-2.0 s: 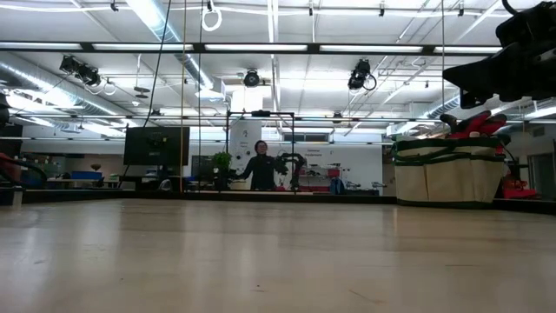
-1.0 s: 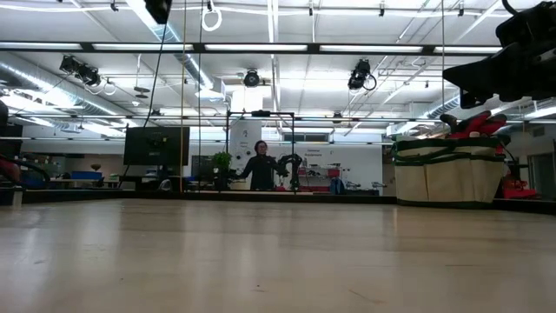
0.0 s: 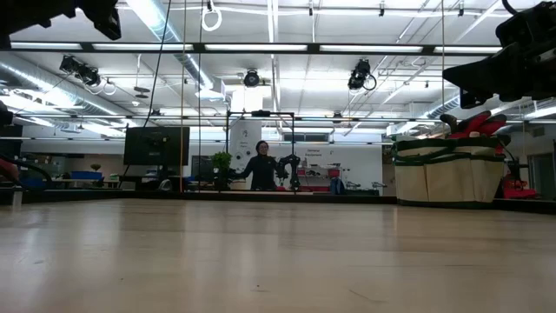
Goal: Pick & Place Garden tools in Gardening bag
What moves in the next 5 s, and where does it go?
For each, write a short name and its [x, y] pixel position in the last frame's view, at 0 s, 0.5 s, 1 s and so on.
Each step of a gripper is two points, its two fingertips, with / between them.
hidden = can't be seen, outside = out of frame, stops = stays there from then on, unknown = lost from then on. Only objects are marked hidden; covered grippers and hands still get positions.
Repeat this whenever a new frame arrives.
robot's left gripper: outside outside [138, 11]/outside [142, 39]/[120, 17] [141, 70]/[119, 51] [141, 74]/[118, 57] [141, 74]/[119, 59] [142, 67]/[120, 51] stops

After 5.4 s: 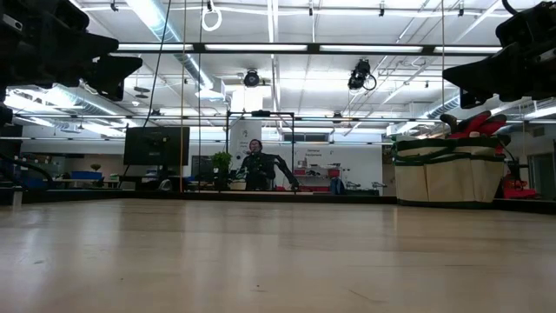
robot's left gripper: [142, 66]/[119, 49] [142, 68]/[121, 51] [145, 73]/[131, 63] [142, 74]/[136, 69] stops

